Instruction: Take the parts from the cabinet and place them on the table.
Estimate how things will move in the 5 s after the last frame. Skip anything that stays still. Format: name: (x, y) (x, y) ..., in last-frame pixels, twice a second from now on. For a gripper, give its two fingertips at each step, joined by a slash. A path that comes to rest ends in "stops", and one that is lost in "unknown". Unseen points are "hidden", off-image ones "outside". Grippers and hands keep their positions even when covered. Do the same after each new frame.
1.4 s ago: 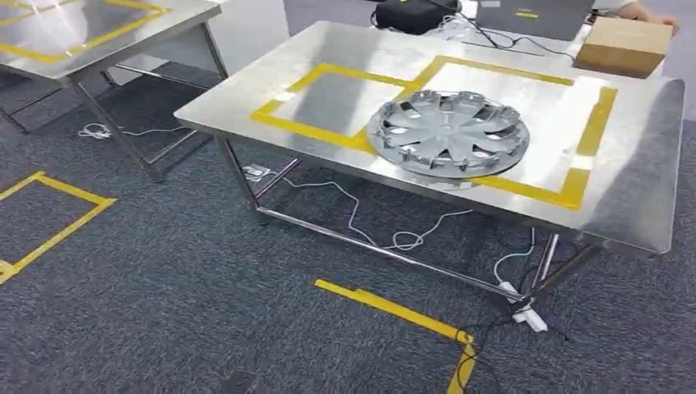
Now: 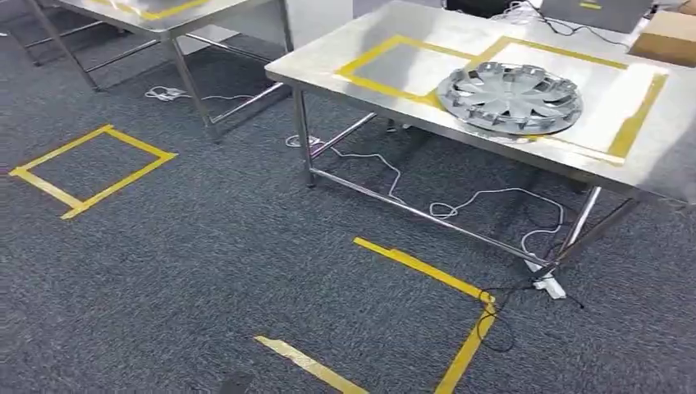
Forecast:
left gripper: (240, 375)/(294, 392) (231, 376)/(285, 392) (225, 377)/(279, 392) (231, 381)/(285, 392) (236, 384)/(290, 392) (246, 386)/(299, 392) (245, 375)/(300, 392) (226, 370)/(295, 392) (216, 375)/(281, 392) (215, 375)/(278, 392) (240, 370)/(296, 392)

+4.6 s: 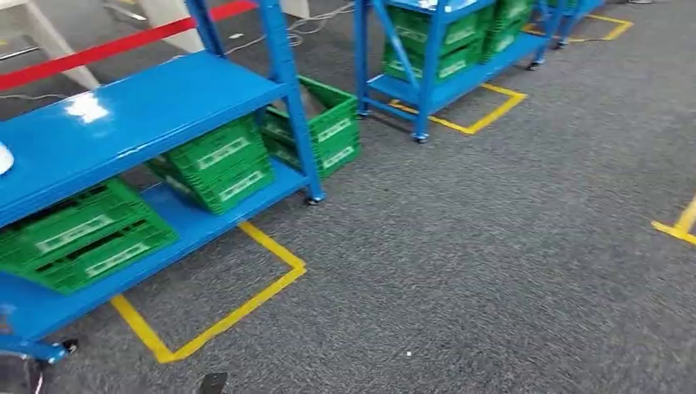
left gripper: (215, 374)/(278, 392) (246, 369)/(300, 392) (263, 375)/(311, 391) (269, 375)/(318, 392) (269, 374)/(319, 392) (265, 374)/(316, 392) (266, 374)/(316, 392) (262, 372)/(314, 392) (257, 372)/(311, 392) (236, 387)/(288, 392) (220, 379)/(274, 392)

